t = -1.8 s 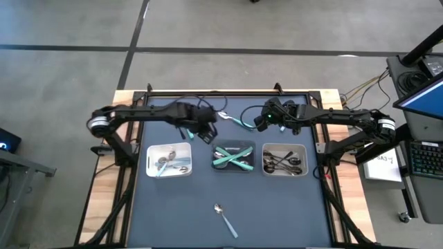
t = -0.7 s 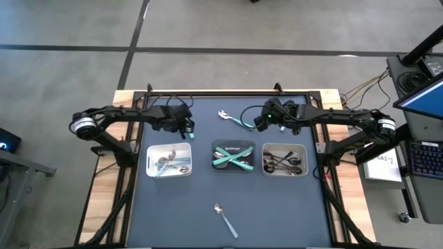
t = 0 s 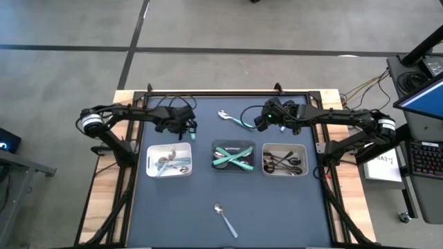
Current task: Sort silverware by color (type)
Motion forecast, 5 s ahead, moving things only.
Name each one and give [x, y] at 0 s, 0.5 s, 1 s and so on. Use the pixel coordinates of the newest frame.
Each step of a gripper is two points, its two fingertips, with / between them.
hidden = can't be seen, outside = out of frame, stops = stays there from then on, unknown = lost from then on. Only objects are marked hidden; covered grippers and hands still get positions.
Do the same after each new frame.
black spoon: [181, 126] [179, 115] [197, 102] [212, 97] [226, 98] [229, 102] [230, 103] stops
robot's left gripper: [180, 130]/[180, 130] [175, 121]/[175, 121] [197, 107]/[197, 107] [211, 101]/[211, 101] [224, 105]/[224, 105] [228, 107]/[228, 107] [227, 108]/[227, 108] stops
robot's right gripper: [264, 113]/[270, 111] [264, 113]/[270, 111] [264, 113]/[270, 111] [265, 114]/[269, 110] [262, 112]/[267, 109] [249, 107]/[254, 106] [237, 101]/[241, 101] [232, 103]/[235, 103] [230, 102]/[234, 102] stops

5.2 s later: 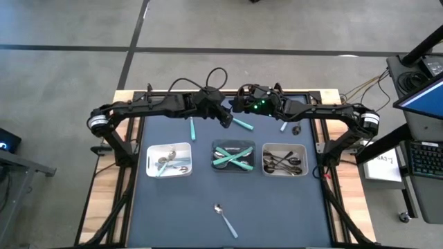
black spoon: [233, 105] [233, 105] [233, 106] [250, 119] [267, 133] [276, 158] stops
robot's left gripper: [229, 110]/[229, 110] [229, 110]/[229, 110] [229, 110]/[229, 110] [222, 115]/[222, 115] [222, 116]/[222, 116] [215, 120]/[215, 120] [199, 125]/[199, 125] [192, 132]/[192, 132] [198, 127]/[198, 127] [202, 121]/[202, 121] [191, 120]/[191, 120]
robot's right gripper: [229, 101]/[232, 101] [230, 101]/[232, 101] [230, 102]/[230, 102] [233, 102]/[233, 102] [261, 125]/[261, 125] [285, 146]/[285, 146] [283, 151]/[284, 149] [282, 152]/[285, 148] [281, 151]/[283, 148] [279, 151]/[282, 147] [277, 151]/[279, 147]

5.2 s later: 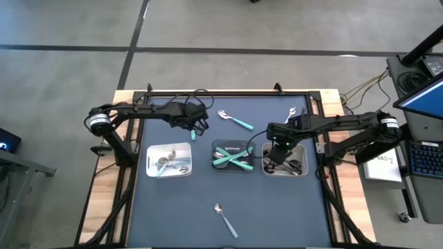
teal-handled spoon: [192, 123] [192, 123] [195, 123] [196, 124] [201, 120] [226, 127] [237, 152] [234, 156] stops
robot's left gripper: [189, 123]/[189, 123] [187, 123]/[191, 125] [192, 126]/[196, 128] [193, 130]/[195, 131] [197, 125]/[198, 126] [219, 134]/[219, 135] [231, 156]/[232, 157] [228, 155]/[230, 158] [228, 146]/[229, 151] [231, 129]/[230, 134] [235, 120]/[234, 124]

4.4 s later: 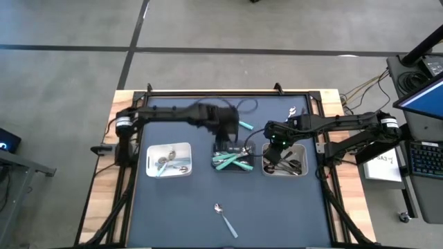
teal-handled spoon: [235, 120] [235, 120] [235, 120] [233, 118] [226, 118] [216, 120] [210, 120] [210, 120] [209, 121] stops
robot's left gripper: [228, 134]/[228, 139] [234, 120]/[234, 124] [238, 114]/[238, 118] [223, 114]/[222, 117] [211, 114]/[212, 116] [197, 118]/[198, 120] [200, 110]/[201, 112] [210, 115]/[210, 118] [210, 117]/[210, 122] [206, 118]/[206, 121] [207, 122]/[208, 123]

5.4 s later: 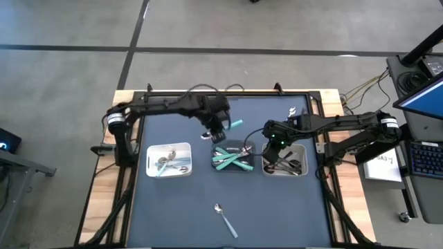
teal-handled spoon: [222, 129] [235, 149] [234, 155] stops
robot's left gripper: [220, 131]/[220, 131] [233, 148]/[233, 149] [231, 149]/[236, 154] [222, 149]/[224, 155] [212, 149]/[214, 154] [210, 143]/[212, 146] [212, 140]/[214, 144] [203, 139]/[205, 142] [193, 130]/[195, 133] [191, 122]/[193, 126] [190, 121]/[192, 125]
robot's right gripper: [267, 149]/[268, 146] [266, 148]/[267, 146] [266, 148]/[267, 146] [266, 148]/[267, 146] [258, 146]/[260, 143] [242, 135]/[243, 133] [293, 117]/[296, 117] [296, 122]/[299, 122] [293, 122]/[296, 122] [294, 116]/[296, 117] [294, 118]/[297, 118]

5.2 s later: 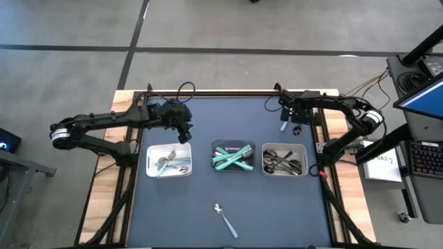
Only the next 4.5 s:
black spoon: [297, 122] [297, 122] [297, 122] [296, 122] [292, 121] [287, 116] [281, 129] [280, 151] [280, 161] [280, 162]
robot's left gripper: [191, 121]/[192, 125] [192, 121]/[193, 124] [191, 122]/[193, 125] [192, 121]/[193, 125] [192, 124]/[194, 127] [192, 124]/[194, 128] [198, 126]/[200, 129] [202, 123]/[204, 126] stops
robot's right gripper: [299, 120]/[302, 121] [299, 121]/[302, 122] [298, 125]/[301, 126] [296, 125]/[299, 125] [293, 123]/[293, 123] [285, 119]/[285, 119] [273, 123]/[273, 123] [285, 155]/[285, 155] [284, 162]/[285, 161] [280, 161]/[282, 159]

